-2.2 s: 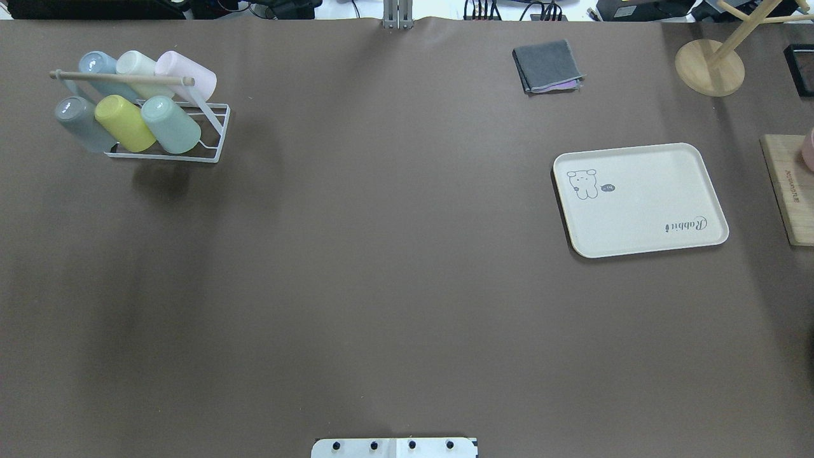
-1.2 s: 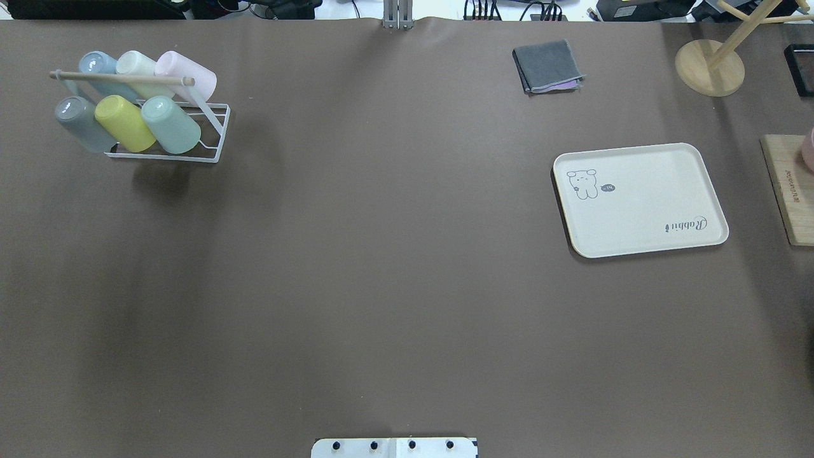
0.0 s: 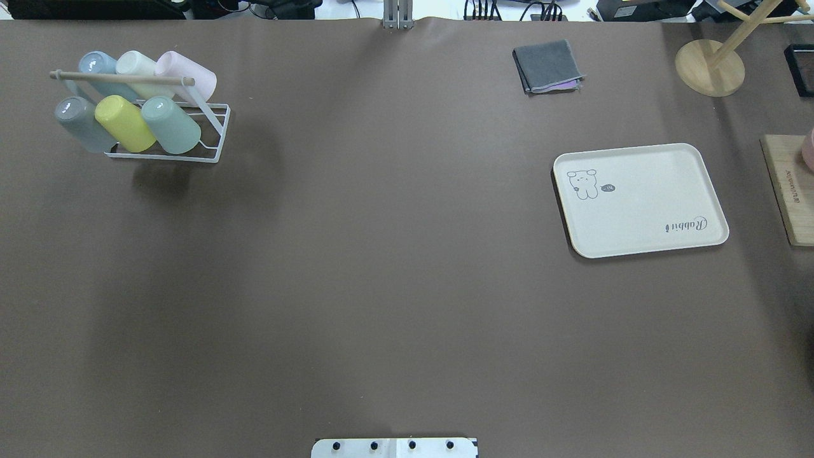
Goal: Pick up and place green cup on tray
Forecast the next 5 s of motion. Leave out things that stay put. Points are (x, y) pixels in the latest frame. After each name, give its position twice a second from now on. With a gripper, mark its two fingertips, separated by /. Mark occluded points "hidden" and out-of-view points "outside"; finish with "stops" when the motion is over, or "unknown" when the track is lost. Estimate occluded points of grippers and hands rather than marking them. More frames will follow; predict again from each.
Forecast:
white rabbit tray: (640, 200) (640, 200) (640, 200) (640, 200) (640, 200) (640, 200) (640, 200) (642, 203) (642, 205) (630, 195) (600, 168)
robot's left gripper: outside outside outside/(19, 122) (16, 115)/(55, 166) (25, 122)/(39, 183) (67, 135)/(65, 191) (112, 153)/(87, 195) (136, 175)/(94, 201) (152, 200)/(100, 214) (167, 208)/(114, 218) (182, 185)/(132, 197)
robot's right gripper: outside (780, 145)/outside (716, 154)/(750, 154) (695, 167)/(724, 165) (694, 178)/(717, 176) (700, 183)/(717, 182) (702, 186)/(718, 184) (704, 187)/(719, 186) (709, 185)/(710, 185) (702, 181)/(704, 181) (672, 153)/(673, 153)

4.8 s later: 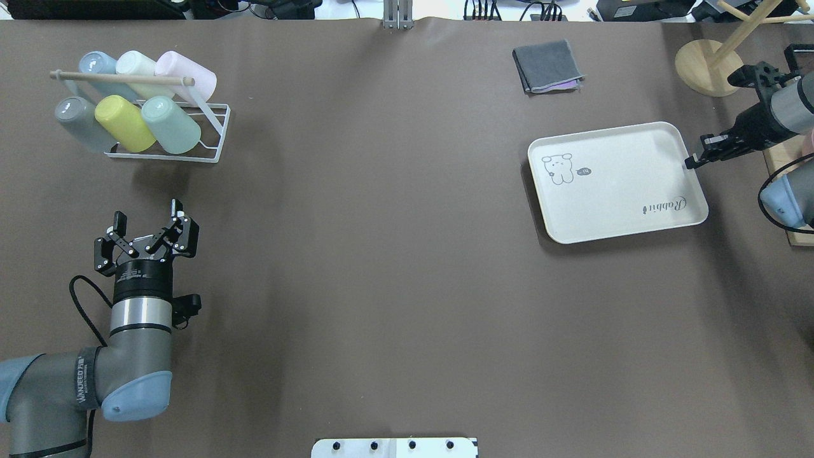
white rabbit tray: (617, 182) (549, 155) (454, 142) (415, 174) (403, 229) (397, 247) (397, 253) stops
green cup: (170, 125) (170, 125) (170, 125) (168, 123) (166, 123) (167, 123) (168, 123) (166, 122) (163, 117) (154, 108) (145, 100)
robot's left gripper: (177, 198)/(126, 209) (187, 159)/(137, 174) (194, 129)/(147, 146) (188, 117)/(141, 134) (184, 112)/(138, 129) (195, 109)/(149, 126) (193, 108)/(147, 125) (190, 106)/(147, 123) (184, 102)/(150, 114) (180, 91)/(145, 103) (165, 87)/(128, 100)
robot's right gripper: (687, 165)/(688, 165) (628, 140)/(629, 140) (530, 141)/(532, 141) (497, 174)/(499, 174) (488, 220)/(490, 220) (472, 238)/(474, 238) (475, 241)/(476, 241) (473, 236)/(487, 237) (481, 210)/(521, 214) (551, 158)/(595, 163) (683, 123)/(733, 123)

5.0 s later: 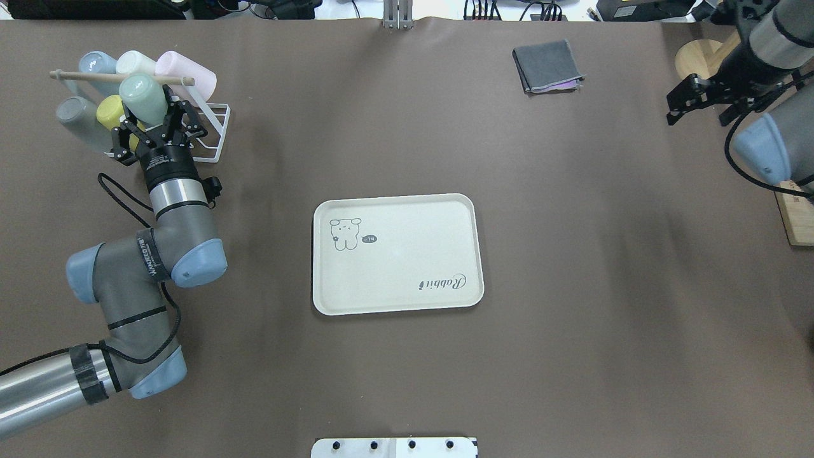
green cup: (146, 100) (128, 92) (141, 79) (212, 82) (316, 98) (352, 123) (377, 150) (400, 186) (402, 211) stops
robot's left gripper: (167, 86)/(131, 99) (151, 79)/(113, 91) (164, 67)/(127, 81) (225, 60)/(209, 88) (313, 74)/(320, 112) (352, 110)/(369, 146) (378, 140)/(395, 172) (402, 178)/(418, 208) (404, 205)/(418, 233) stops
robot's right gripper: (671, 123)/(720, 123) outside outside outside stops

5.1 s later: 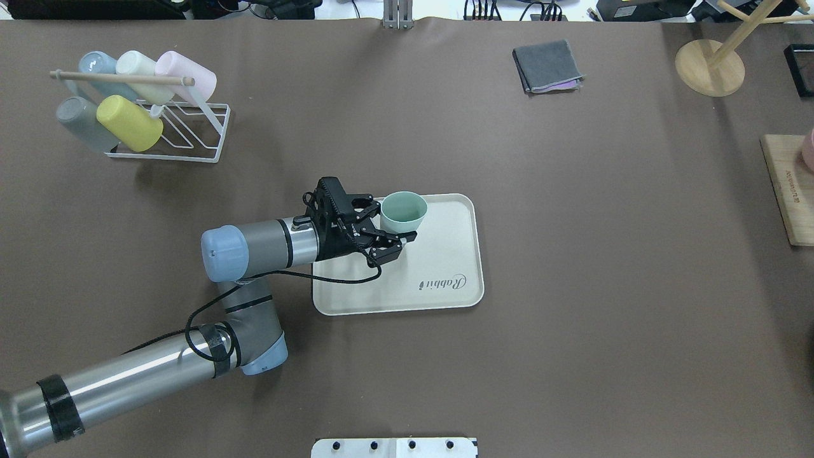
robot's left gripper: (403, 210)/(418, 237) (403, 209)/(418, 235) (402, 208)/(418, 234) (404, 205)/(419, 231) (402, 201)/(418, 229) (400, 199)/(418, 230) (398, 197)/(418, 232) (399, 193)/(421, 230) (409, 152)/(433, 191) (379, 33)/(415, 69) outside

